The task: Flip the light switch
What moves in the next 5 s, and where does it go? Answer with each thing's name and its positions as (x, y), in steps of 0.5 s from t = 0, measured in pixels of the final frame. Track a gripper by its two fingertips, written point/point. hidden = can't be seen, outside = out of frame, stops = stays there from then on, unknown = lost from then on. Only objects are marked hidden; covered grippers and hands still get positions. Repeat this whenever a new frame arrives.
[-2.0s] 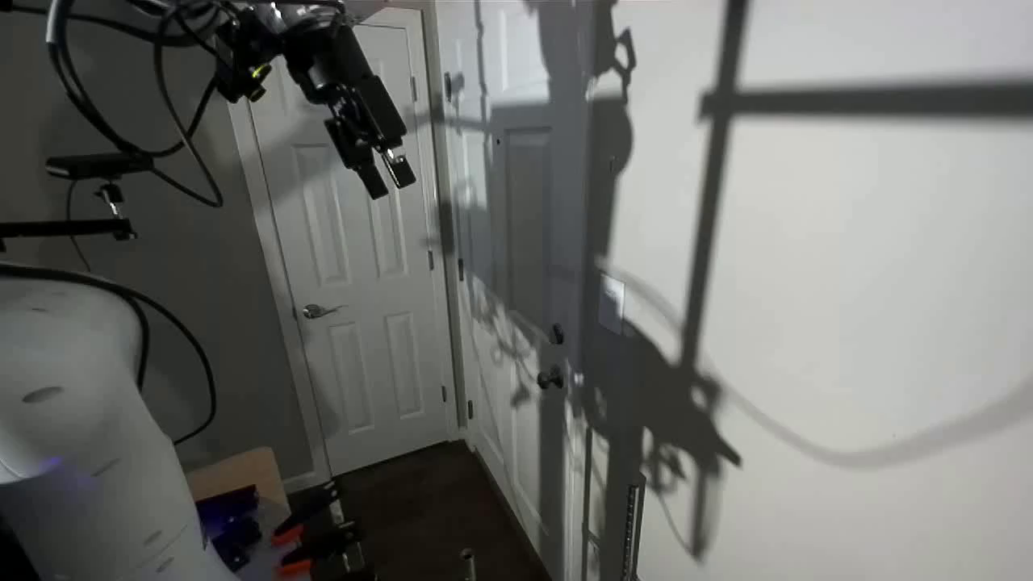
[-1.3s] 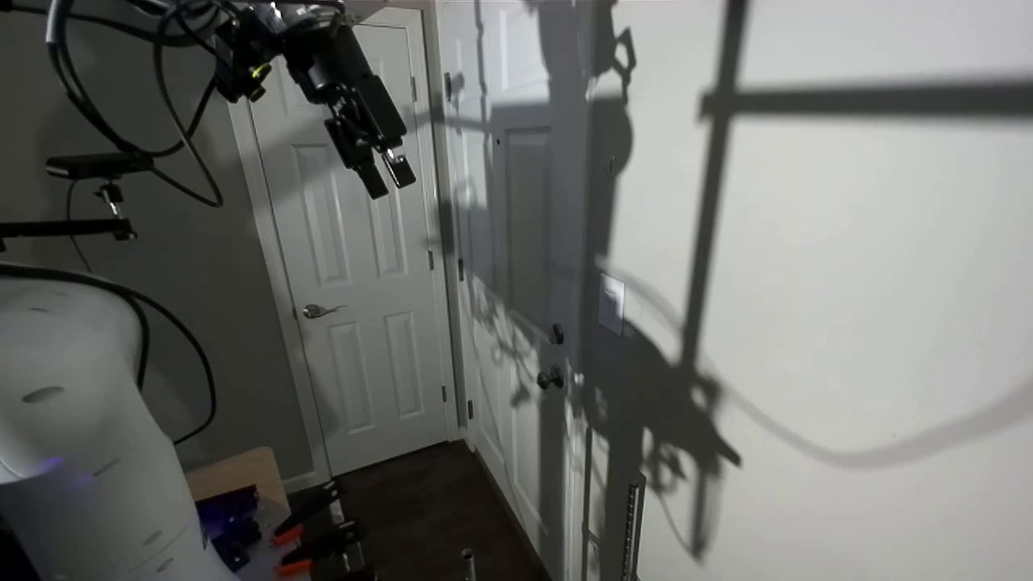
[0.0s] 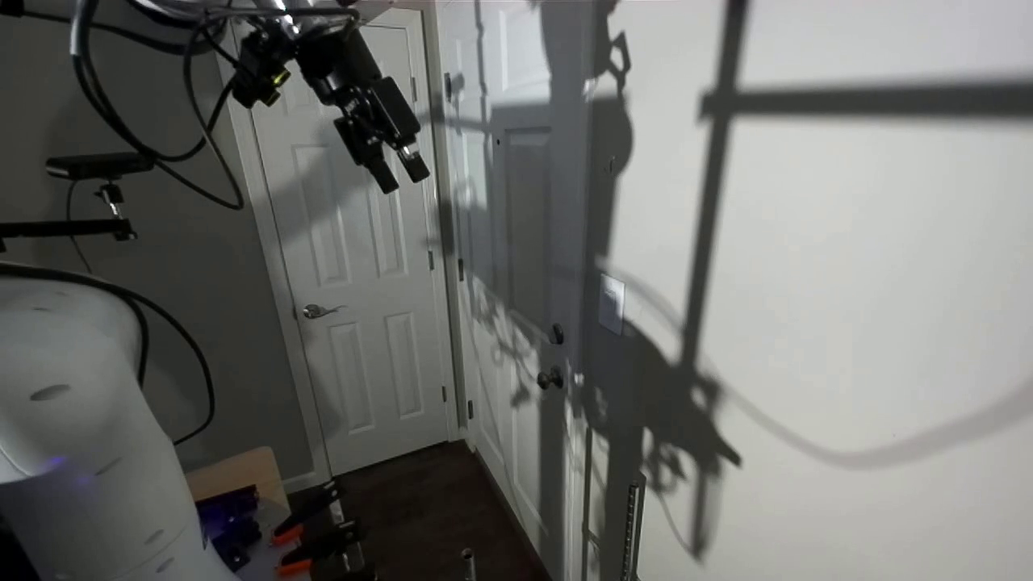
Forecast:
gripper: (422, 179)/(395, 190) (462, 200)/(432, 205) (483, 242)/(453, 240) (492, 258)/(462, 254) (493, 259)/(464, 254) (493, 259)/(464, 254) (494, 260)/(465, 256) (501, 274)/(472, 267) (513, 279)/(484, 271) (518, 283)/(489, 275) (526, 292)/(497, 285)

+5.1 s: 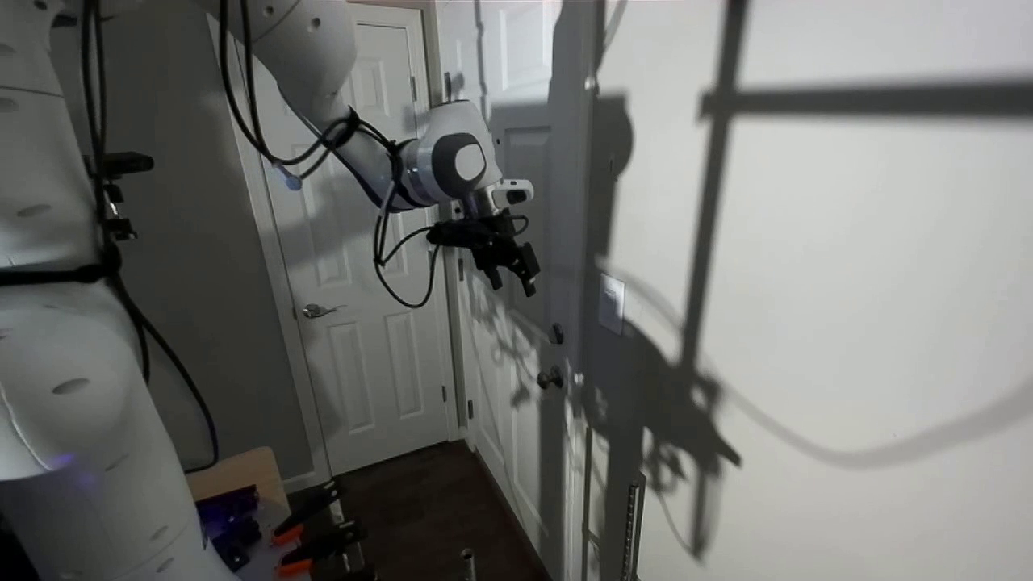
gripper: (530, 294)/(500, 288) (546, 310)/(517, 305) (564, 314)/(537, 311) (583, 305)/(558, 307) (590, 303)/(568, 307) (590, 305)/(568, 309) (590, 305)/(568, 309) (590, 305)/(568, 309) (591, 308)/(576, 311) (606, 320)/(601, 320) (608, 309)/(608, 309)

